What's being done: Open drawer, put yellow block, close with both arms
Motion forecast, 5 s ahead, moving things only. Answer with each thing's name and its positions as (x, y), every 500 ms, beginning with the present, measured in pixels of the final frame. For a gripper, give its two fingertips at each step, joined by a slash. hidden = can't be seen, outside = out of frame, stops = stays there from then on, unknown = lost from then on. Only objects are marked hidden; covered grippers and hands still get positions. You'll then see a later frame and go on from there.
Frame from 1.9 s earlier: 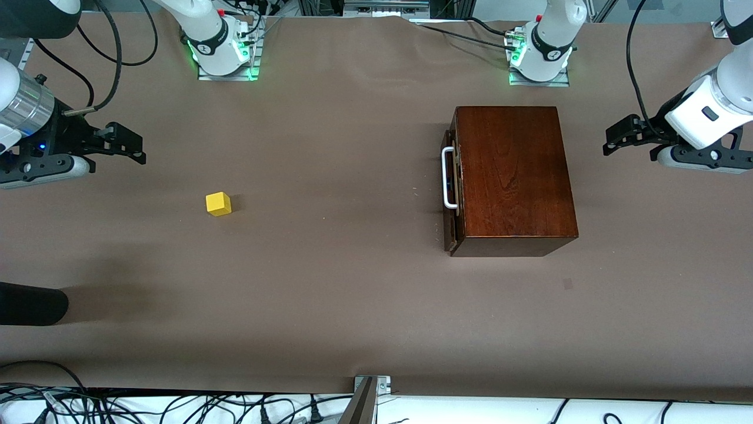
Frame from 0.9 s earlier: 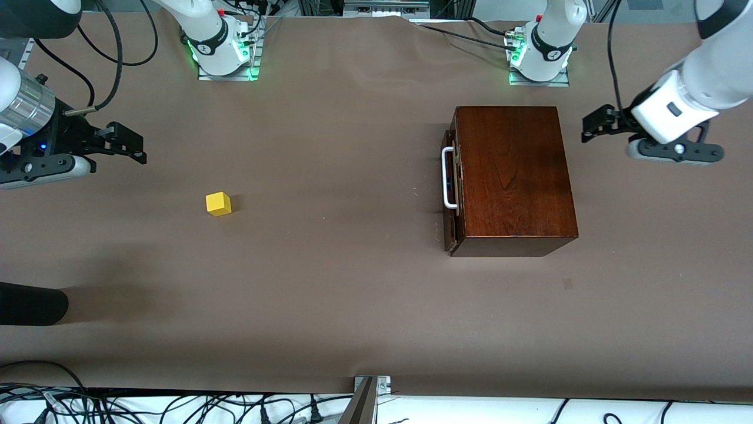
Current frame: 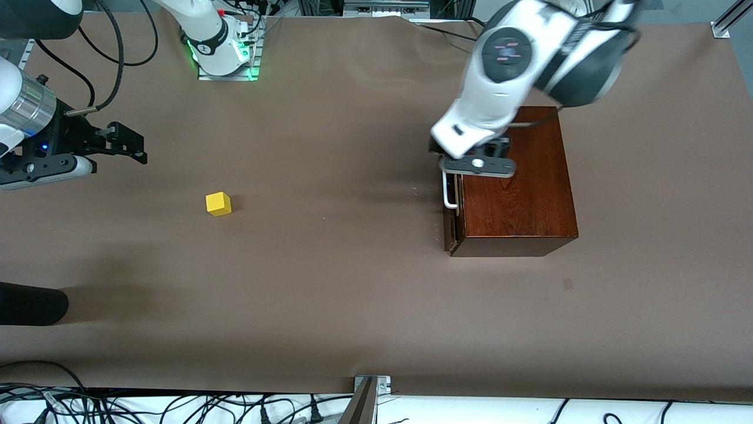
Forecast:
wooden drawer with white handle: (504, 179) (504, 179) (504, 179) (504, 179) (499, 179) (486, 179) (470, 179) (459, 179) stops
robot's left gripper: (445, 152)/(485, 155) (416, 159)/(453, 157) (421, 159)/(454, 157) (418, 163)/(449, 161) (412, 166)/(443, 164) (392, 168)/(423, 165) (371, 167)/(402, 165) (371, 161)/(402, 158) (374, 146)/(408, 143) (448, 157)/(491, 156) (566, 176)/(614, 181)
robot's right gripper: (98, 169)/(144, 160) (98, 169)/(145, 160) (119, 177)/(162, 169) (157, 201)/(196, 193) (182, 217)/(216, 211) (194, 208)/(225, 204) (201, 206)/(227, 202) (203, 213)/(221, 209) (188, 217)/(209, 211) (232, 204)/(251, 193) (315, 173)/(330, 156)

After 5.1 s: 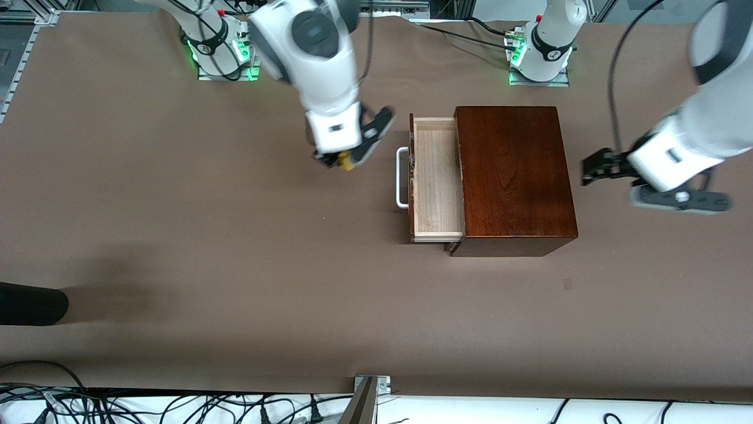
yellow block: (345, 159) (434, 137) (437, 147) (431, 155) (428, 159) stops
robot's left gripper: (587, 177)/(635, 182) (616, 153)/(662, 157) (612, 151)/(658, 155) (611, 151)/(657, 155) (611, 151)/(657, 155) (610, 151)/(656, 155) (611, 151)/(657, 156) (586, 140)/(630, 150) (467, 102)/(493, 132) (396, 111)/(405, 147) (388, 151)/(383, 183)
robot's right gripper: (336, 164)/(350, 146) (431, 148)/(434, 131) (437, 157)/(437, 140) (429, 166)/(429, 149) (426, 171)/(425, 154) (427, 177)/(427, 149) (358, 195)/(375, 160) (163, 211)/(209, 178) (100, 131)/(150, 112) (93, 131)/(141, 118) (102, 157)/(149, 146)

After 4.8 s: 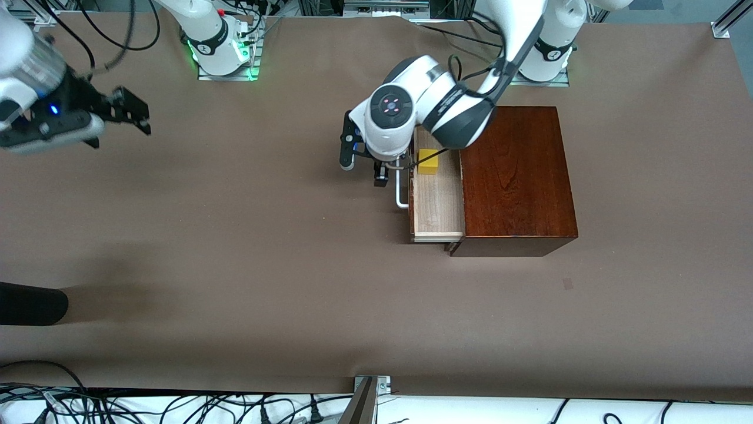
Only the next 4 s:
wooden drawer with white handle: (458, 179) (458, 179) (471, 179) (492, 179) (501, 179) stops
robot's left gripper: (384, 144)/(381, 178) (391, 151)/(384, 182) (414, 149)/(410, 181) (437, 150)/(436, 182) (441, 149)/(441, 182) (443, 151)/(443, 185) (490, 149)/(498, 190) (591, 182)/(623, 221) (613, 166)/(662, 179)
robot's right gripper: (99, 144)/(147, 132) (100, 163)/(148, 152) stops

